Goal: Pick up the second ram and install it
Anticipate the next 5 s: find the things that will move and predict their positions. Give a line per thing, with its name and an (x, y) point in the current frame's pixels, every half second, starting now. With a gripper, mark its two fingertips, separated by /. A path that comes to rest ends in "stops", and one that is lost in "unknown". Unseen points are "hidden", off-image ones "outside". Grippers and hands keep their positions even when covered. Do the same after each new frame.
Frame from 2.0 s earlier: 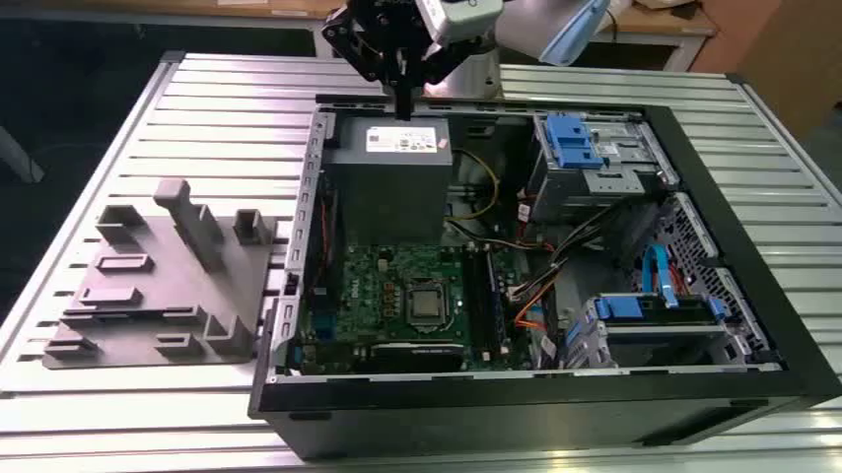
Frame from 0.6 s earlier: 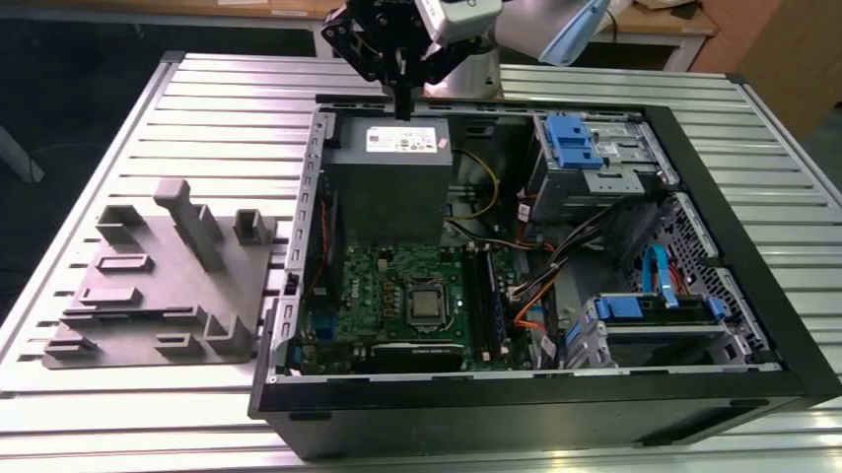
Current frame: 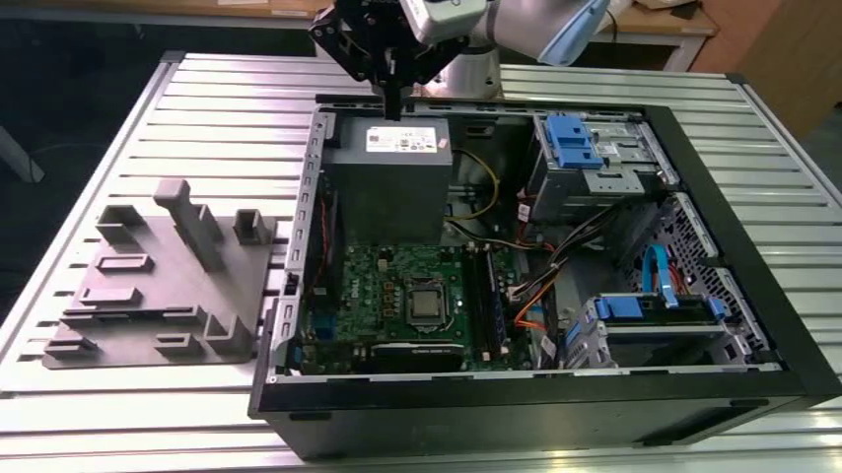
gripper: (391, 120)/(391, 120) (383, 120)/(383, 120) (376, 120)/(376, 120) (370, 120)/(370, 120) (365, 120)/(365, 120) (357, 120)/(357, 120) (342, 120)/(342, 120) (324, 120)/(324, 120) (316, 120)/(316, 120) (309, 120)/(309, 120) (298, 120)/(298, 120)

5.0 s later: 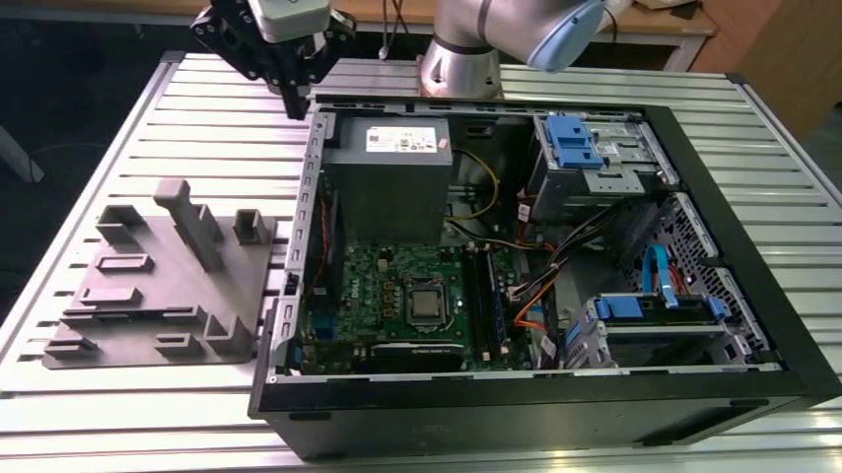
gripper: (298, 120)/(298, 120) (285, 121)/(285, 121) (272, 121)/(272, 121) (258, 121)/(258, 121) (243, 121)/(243, 121) (228, 122)/(228, 122) (212, 122)/(212, 122) (196, 123)/(196, 123) (185, 124)/(185, 124) (179, 129)/(179, 129) (173, 138)/(173, 138)

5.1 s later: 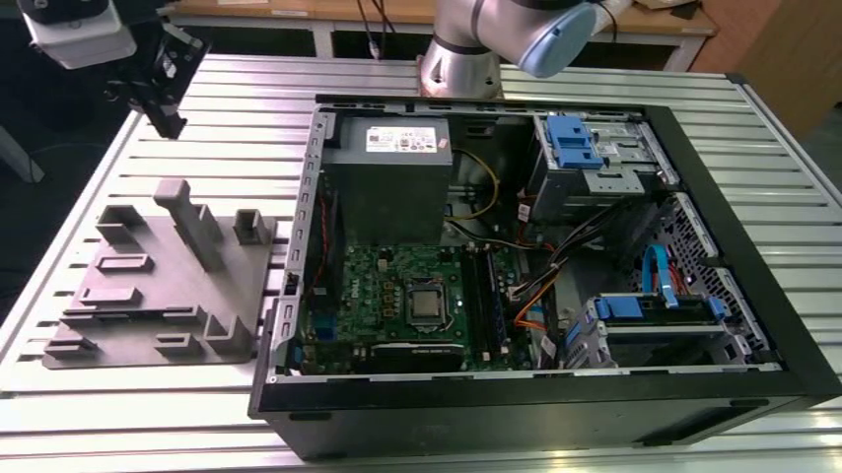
gripper: (172, 140)/(172, 140) (166, 150)/(166, 150) (160, 159)/(160, 159) (153, 167)/(153, 167) (146, 174)/(146, 174) (139, 181)/(139, 181) (131, 188)/(131, 188) (126, 198)/(126, 198) (122, 209)/(122, 209) (116, 219)/(116, 219) (110, 227)/(110, 227)

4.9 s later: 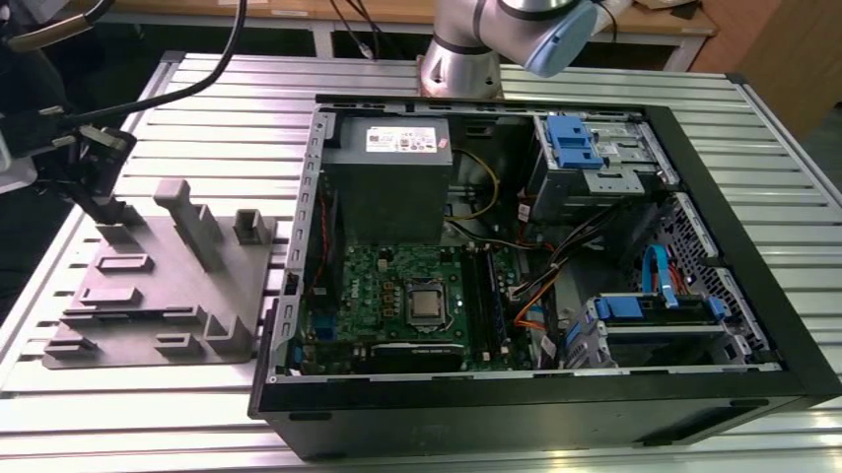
gripper: (111, 225)/(111, 225) (105, 233)/(105, 233) (99, 240)/(99, 240) (96, 247)/(96, 247) (97, 253)/(97, 253) (97, 257)/(97, 257) (96, 262)/(96, 262) stops

